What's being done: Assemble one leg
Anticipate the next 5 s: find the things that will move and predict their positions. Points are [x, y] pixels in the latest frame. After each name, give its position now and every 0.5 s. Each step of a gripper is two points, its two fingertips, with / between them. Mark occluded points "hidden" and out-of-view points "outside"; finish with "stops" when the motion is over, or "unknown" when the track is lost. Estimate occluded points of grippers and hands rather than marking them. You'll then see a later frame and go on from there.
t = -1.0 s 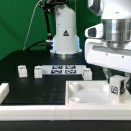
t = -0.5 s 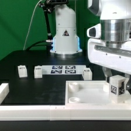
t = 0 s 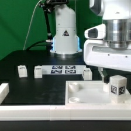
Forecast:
gripper: [108, 83]/outside [106, 87]/outside [106, 88]/[129, 85] [112, 88]/[123, 86] [111, 87]/[123, 87] [112, 86]/[122, 88] [109, 85]/[125, 89] [107, 86]/outside [107, 88]/[130, 86] [109, 89]/[124, 86] [112, 88]/[122, 87]

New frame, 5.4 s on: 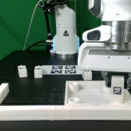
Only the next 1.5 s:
white table leg with tags: [117, 90] [113, 90] [108, 90] [106, 90]
white square tabletop: [94, 95] [92, 94] [89, 94] [88, 93]
gripper: [111, 87]/[123, 88] [105, 86]/[115, 89] [98, 84]/[115, 90] [96, 84]/[117, 91]

